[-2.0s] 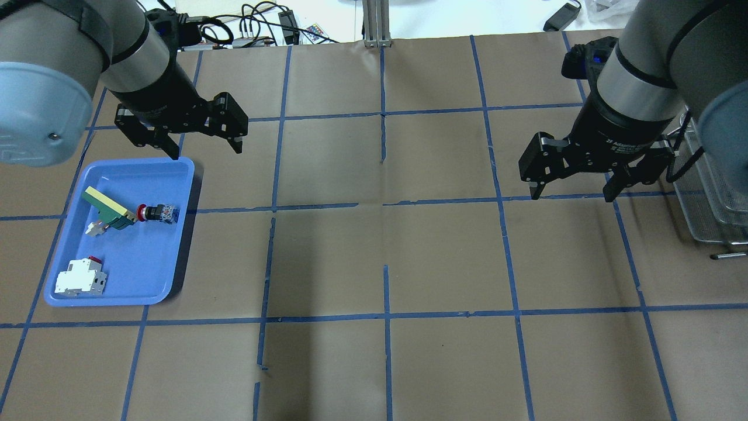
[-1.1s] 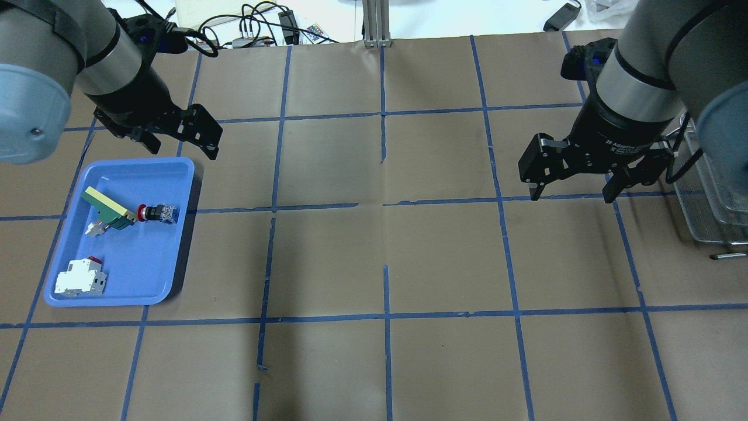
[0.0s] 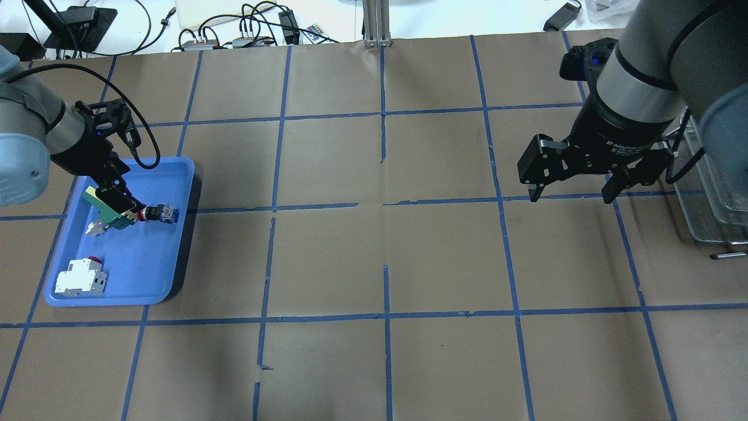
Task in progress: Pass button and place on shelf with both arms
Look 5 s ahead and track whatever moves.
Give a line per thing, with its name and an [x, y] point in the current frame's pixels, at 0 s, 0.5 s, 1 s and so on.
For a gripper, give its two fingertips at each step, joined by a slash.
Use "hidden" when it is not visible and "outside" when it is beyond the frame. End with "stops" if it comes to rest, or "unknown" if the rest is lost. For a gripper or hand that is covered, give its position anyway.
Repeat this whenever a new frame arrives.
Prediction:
red-capped push button: [157, 214] [157, 214] [157, 214] [157, 214] [157, 214] [157, 214] [157, 214] [157, 214] [157, 214] [161, 205] [174, 182]
robot's left gripper: [126, 174]/[138, 209] [116, 184]/[120, 222] [124, 187]/[124, 225] [128, 188]/[126, 226] [135, 189]/[129, 226] [148, 197]/[137, 233] [151, 198]/[139, 234] [152, 196]/[142, 231] [153, 196]/[144, 229] [149, 203]/[145, 217] [153, 181]/[149, 194]
robot's right gripper: [536, 197]/[603, 199] [535, 197]/[603, 199] [535, 197]/[603, 200] [535, 197]/[603, 200] [535, 197]/[603, 200] [535, 197]/[603, 200] [535, 198]/[603, 200] [536, 193]/[604, 195] [527, 191]/[594, 195] [527, 189]/[594, 192] [527, 173]/[593, 176]

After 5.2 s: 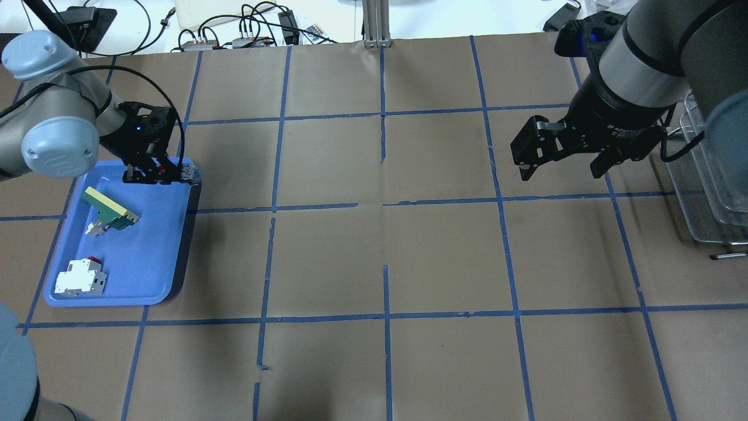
red-capped push button: [179, 174] [279, 146] [369, 130] [425, 122] [460, 115] [463, 112] [465, 110] [469, 107] stops
robot's left gripper: [174, 169]/[170, 182] [271, 141]/[269, 155] [361, 127]/[360, 142] [425, 121]/[426, 138] [444, 116]/[446, 134] [446, 115]/[447, 132] [446, 111]/[448, 129] [450, 109]/[452, 127] stops
robot's right gripper: [527, 175]/[591, 173] [522, 187]/[571, 161] [507, 189]/[538, 151] [493, 171]/[516, 132] [504, 145]/[521, 104] [504, 125]/[519, 81] [494, 125]/[503, 76] [482, 131]/[490, 82] [479, 139]/[486, 90] [476, 137]/[484, 89] [472, 127]/[476, 102]

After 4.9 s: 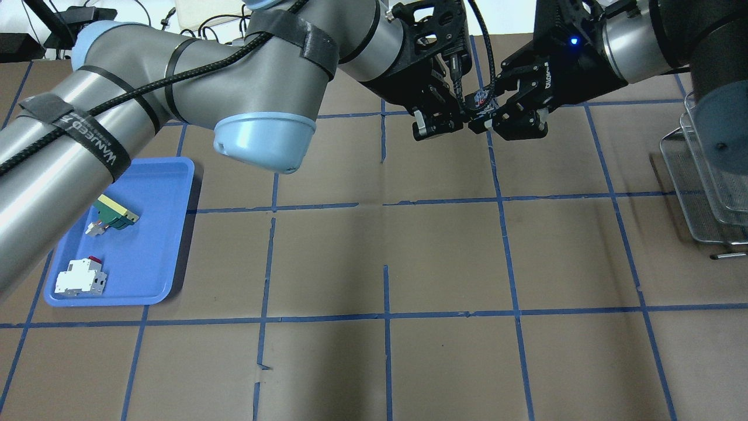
red-capped push button: [473, 109] [474, 109] [474, 109] [478, 113] [544, 103] [645, 108] [719, 123] [746, 136] [745, 138] [744, 141] [745, 145]
robot's left gripper: [455, 109]/[457, 127] [455, 106]/[457, 125] [449, 85]/[459, 132] [419, 82]/[437, 133] [316, 112]/[350, 151] [220, 125]/[266, 148] [175, 147]/[230, 158] [150, 162]/[208, 169] [152, 166]/[211, 170] stops
robot's right gripper: [473, 131]/[478, 98] [473, 126]/[477, 102] [473, 127]/[477, 104] [482, 128]/[485, 107] [542, 118]/[546, 96] [653, 123]/[661, 102] [740, 134]/[747, 113] outside outside stops

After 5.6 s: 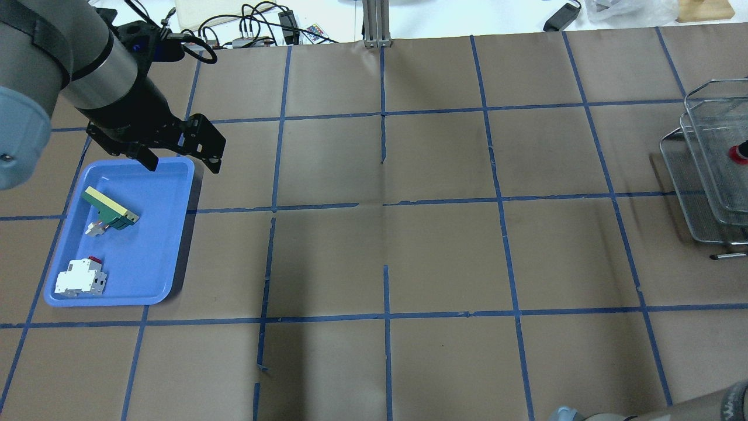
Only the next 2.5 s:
robot's right gripper: outside [742, 148]/outside [619, 153]/[681, 143] [531, 179]/[600, 185] [521, 191]/[592, 199] [538, 183]/[609, 193]

